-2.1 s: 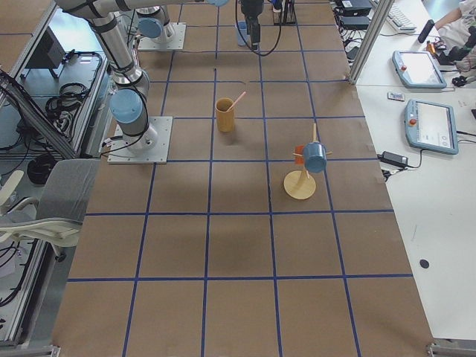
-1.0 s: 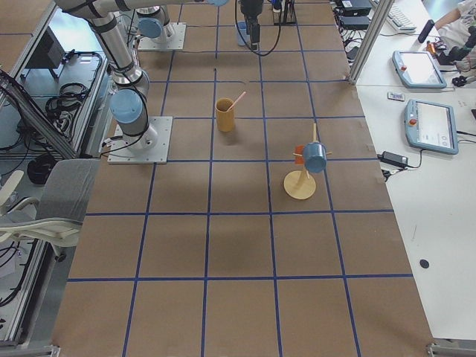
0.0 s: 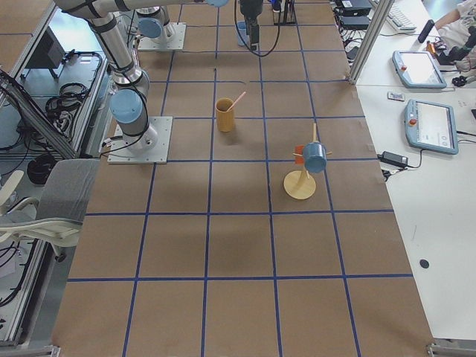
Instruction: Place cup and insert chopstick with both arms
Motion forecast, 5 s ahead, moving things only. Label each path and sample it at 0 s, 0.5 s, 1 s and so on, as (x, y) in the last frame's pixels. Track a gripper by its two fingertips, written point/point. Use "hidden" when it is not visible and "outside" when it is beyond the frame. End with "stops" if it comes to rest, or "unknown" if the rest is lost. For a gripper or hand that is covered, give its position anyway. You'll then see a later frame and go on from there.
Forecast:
light blue cup: (242, 33) (242, 33) (242, 33) (242, 33) (242, 33) hidden hidden hidden hidden (273, 51) (277, 58)
robot's left gripper: outside outside outside outside (246, 5)/(246, 14) (241, 24)/(242, 34) (242, 31)/(243, 36) (246, 32)/(246, 32) (255, 32)/(255, 32) (268, 46)/(268, 47) (284, 62)/(284, 63)
robot's right gripper: (250, 36)/(253, 50) (250, 36)/(254, 50) (250, 36)/(254, 50) (252, 41)/(254, 56) (253, 66)/(252, 82) (246, 83)/(245, 98) (241, 89)/(240, 105) (242, 93)/(241, 104) (243, 91)/(242, 102) stops

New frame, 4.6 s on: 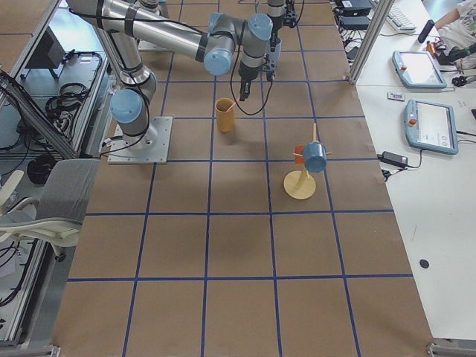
light blue cup: (273, 51) (279, 61) (285, 70) stops
pink chopstick: (233, 105) (233, 105) (233, 105) (239, 98) (249, 87) (266, 69) (282, 50) (293, 40) (289, 49) (287, 56) (287, 61)
robot's left gripper: (273, 50)/(273, 50) (285, 66)/(285, 66) (285, 69)/(284, 72) (288, 44)/(286, 54) (270, 4)/(271, 13) outside outside outside stops
robot's right gripper: (242, 94)/(242, 101) (242, 95)/(242, 99) (242, 95)/(242, 97) (248, 90)/(248, 92) (261, 63)/(261, 64) (273, 28)/(273, 30) (299, 16)/(299, 17) (299, 21)/(299, 23) (295, 34)/(295, 36) (292, 41)/(292, 42) (292, 45)/(292, 47)

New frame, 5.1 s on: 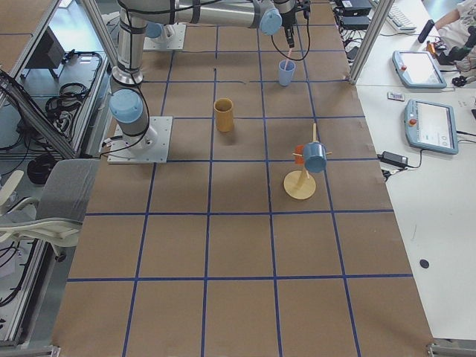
robot's right gripper: (292, 45)/(292, 47) (295, 29)/(296, 40) (287, 22)/(290, 35) (258, 28)/(260, 43) (260, 32)/(263, 47) (268, 36)/(272, 50) (267, 37)/(271, 51) (263, 37)/(266, 51) (260, 38)/(263, 52) stops

